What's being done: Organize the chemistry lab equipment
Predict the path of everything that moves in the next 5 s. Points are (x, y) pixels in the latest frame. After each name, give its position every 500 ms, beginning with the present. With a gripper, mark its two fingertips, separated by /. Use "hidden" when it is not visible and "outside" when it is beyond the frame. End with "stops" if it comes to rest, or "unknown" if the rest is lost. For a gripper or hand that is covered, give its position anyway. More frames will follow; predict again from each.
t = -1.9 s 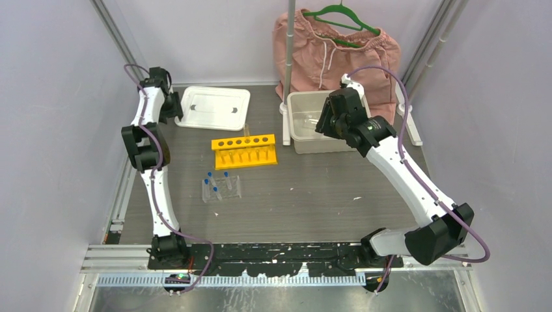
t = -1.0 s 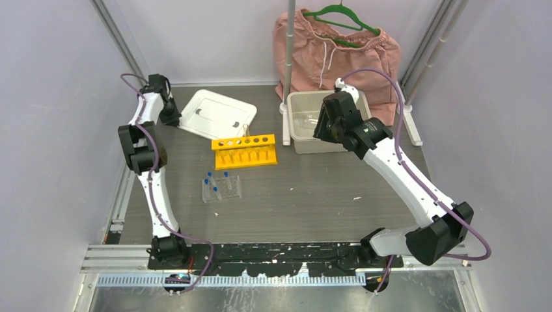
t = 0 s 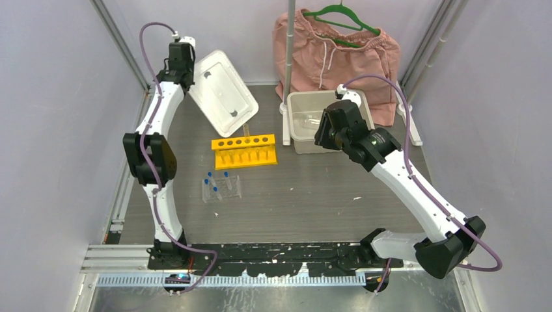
white plastic lid: (221, 93) (217, 76) (220, 62) (222, 64) (232, 89) (235, 94) (252, 96) (287, 101) (321, 106) (334, 108) (331, 109)
robot's left gripper: (181, 78)/(181, 78) (183, 52)/(184, 52) (184, 30)/(185, 30) (170, 28)/(172, 29) (189, 54)/(190, 54) (192, 57)/(192, 58) (188, 63)/(215, 91) (200, 83)/(223, 103) (196, 86)/(221, 103) (194, 91)/(220, 108) (194, 92)/(219, 109)
robot's right gripper: (316, 136)/(325, 138) (317, 136)/(325, 137) (300, 126)/(320, 127) (279, 105)/(299, 96) (267, 114)/(279, 95) (258, 113)/(265, 100) (272, 95)/(275, 92) (328, 91)/(332, 86) (330, 109)/(331, 105) (332, 109)/(333, 105) (329, 114)/(330, 108)

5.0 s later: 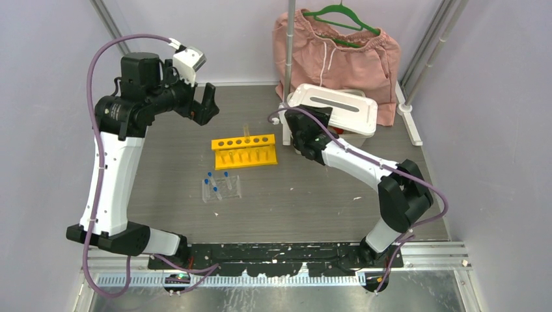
robot's left gripper: (194, 93)/(219, 109) (195, 95)/(219, 111) (201, 102)/(224, 117) (203, 103)/(225, 117) (205, 106)/(227, 120) (237, 115)/(254, 129) (261, 128)/(275, 144) (269, 138)/(281, 154) (273, 136)/(285, 150) (281, 139)/(291, 151) (285, 131)/(294, 144)
robot's right gripper: (327, 115)/(330, 108) (316, 133)/(324, 110) (315, 146)/(325, 122) (318, 144)/(333, 123) (314, 135)/(334, 118) (360, 107)/(385, 113) (362, 112)/(381, 119) (361, 114)/(376, 120) (361, 106)/(375, 113) (361, 101)/(376, 107) (365, 103)/(377, 108)

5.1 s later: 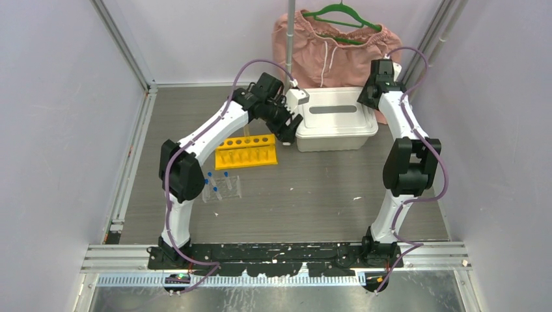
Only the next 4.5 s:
robot's left gripper: (286, 129)/(295, 141) (283, 116)/(294, 123) (282, 112)/(293, 118) (282, 117)/(292, 124) (269, 106)/(287, 118) (186, 132)/(210, 140) (178, 170)/(201, 174) (186, 165)/(208, 166) (184, 155)/(206, 155) (187, 152)/(209, 153)
robot's right gripper: (365, 103)/(375, 107) (362, 103)/(371, 107) (362, 103)/(370, 107) (363, 107)/(370, 112) (358, 108)/(379, 122) (373, 124)/(395, 140) (371, 161)/(392, 177) (377, 158)/(397, 173) (370, 151)/(391, 164) (358, 147)/(380, 155)

